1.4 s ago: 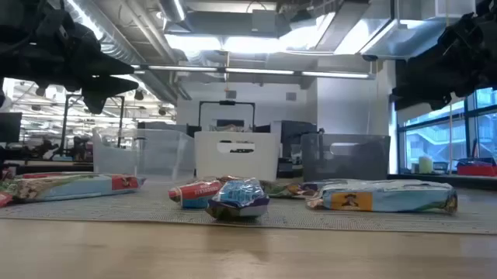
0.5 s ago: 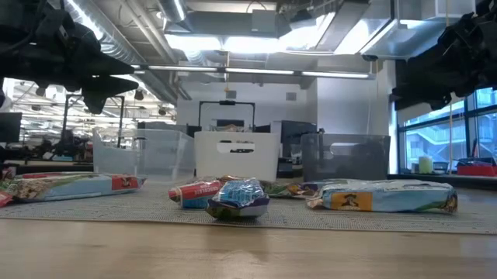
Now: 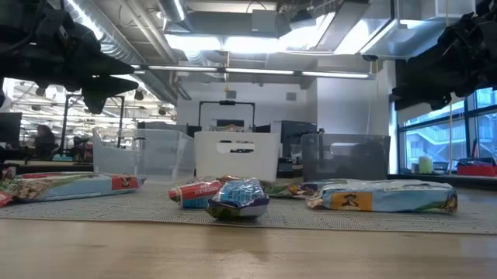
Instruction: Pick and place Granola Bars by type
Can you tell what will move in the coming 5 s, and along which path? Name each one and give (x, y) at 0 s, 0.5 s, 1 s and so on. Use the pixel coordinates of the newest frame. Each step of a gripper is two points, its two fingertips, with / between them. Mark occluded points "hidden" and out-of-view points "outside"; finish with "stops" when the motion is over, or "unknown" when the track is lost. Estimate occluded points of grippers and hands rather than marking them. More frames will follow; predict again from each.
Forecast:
robot's right gripper: (399, 81)/(392, 94) (399, 81)/(392, 94) (399, 81)/(392, 94) (399, 79)/(392, 93) (401, 51)/(391, 73) (379, 3)/(373, 21) (357, 15)/(360, 35) (358, 84)/(375, 96) (365, 155)/(380, 152) (381, 170)/(394, 161) (362, 172)/(378, 165)

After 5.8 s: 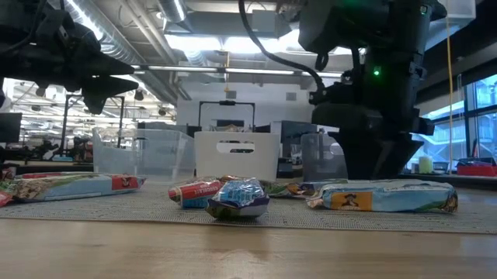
blue and orange granola bar: (357, 187) (357, 187) (359, 186) (364, 177) (327, 148) (319, 158) (332, 185) stops
robot's right gripper: (359, 205)/(380, 199) (363, 207)/(381, 202) (367, 207)/(379, 203) (376, 186)/(387, 181) (290, 79)/(303, 87) (310, 26)/(318, 32) (365, 72)/(366, 77) (390, 119)/(390, 120) (392, 173)/(399, 168) (390, 141)/(393, 142) (395, 128)/(402, 133)

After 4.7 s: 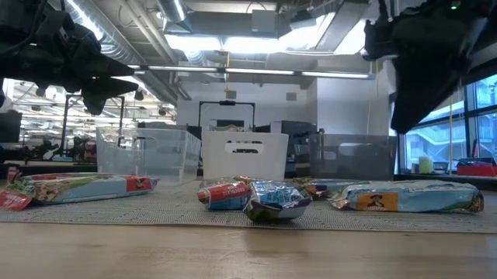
blue and orange granola bar: (332, 185) (332, 185) (332, 185) (332, 185) (333, 184) (333, 184) (328, 184) (327, 184) (327, 184) (326, 182) (305, 157)
robot's right gripper: (393, 130)/(399, 133) (393, 130)/(404, 135) (375, 130)/(386, 138) (363, 173)/(368, 166) (361, 196)/(369, 185) (363, 198)/(369, 189) (364, 196)/(367, 190) (366, 196)/(368, 192) (366, 195)/(367, 191) (362, 189)/(362, 187) (339, 159)/(339, 158)

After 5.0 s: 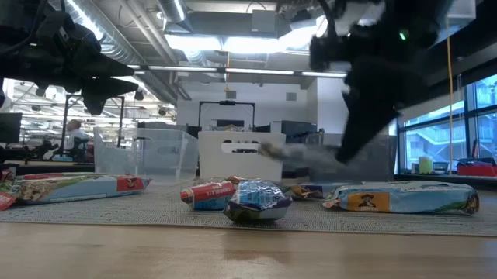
blue and orange granola bar: (305, 157) (323, 81) (335, 101) (345, 140) (351, 164) (351, 170) stops
robot's left gripper: (137, 86)/(133, 74) (137, 87)/(133, 74) (138, 86)/(133, 74) (138, 86)/(133, 74) (138, 86)/(133, 74) (138, 86)/(133, 74) (138, 85)/(134, 72) (139, 82)/(135, 69) (142, 78)/(135, 57) (150, 47)/(140, 20) (118, 89)/(127, 69)
robot's right gripper: (339, 159)/(339, 158) (341, 70)/(342, 68) (355, 106)/(360, 104) (349, 142)/(354, 140) (350, 157)/(359, 155) (336, 110)/(344, 109) (312, 55)/(311, 59) (370, 52)/(365, 58) (395, 40)/(390, 51) (396, 46)/(389, 53) (393, 56)/(388, 60)

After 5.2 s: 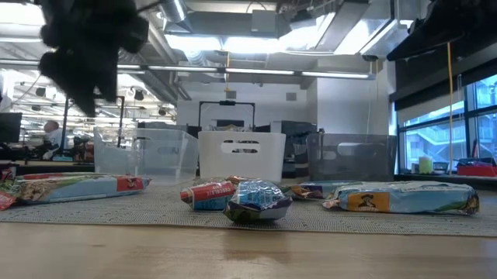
blue and red granola bar: (70, 181) (70, 181) (70, 181) (71, 181) (73, 181) (77, 176) (84, 160) (129, 106) (154, 106) (150, 146) (146, 167)
robot's left gripper: (95, 119)/(112, 106) (67, 167)/(90, 171) (66, 183)/(89, 187) (66, 184)/(85, 186) (73, 183)/(83, 185) (77, 183)/(85, 184) (82, 169)/(88, 169) (144, 87)/(152, 81) (153, 111)/(161, 109) (147, 151)/(156, 151) (144, 158)/(155, 159)

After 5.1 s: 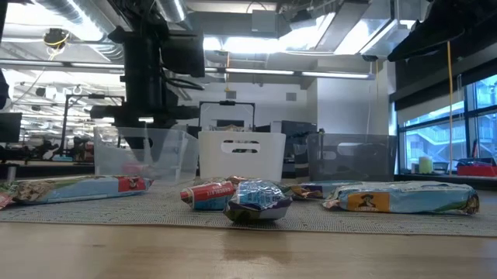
robot's left gripper: (143, 158)/(156, 159) (158, 128)/(171, 126) (156, 89)/(165, 77) (169, 67)/(171, 48) (173, 62)/(171, 44) (180, 62)/(177, 48) stops
robot's right gripper: (393, 54)/(388, 60) (393, 55)/(388, 60) (393, 54)/(388, 60) (392, 6)/(381, 17) (369, 36)/(357, 43) (402, 109)/(384, 116) (362, 133)/(355, 135) (357, 180)/(356, 176) (358, 181)/(357, 179) (352, 180)/(353, 175) (362, 197)/(362, 190)

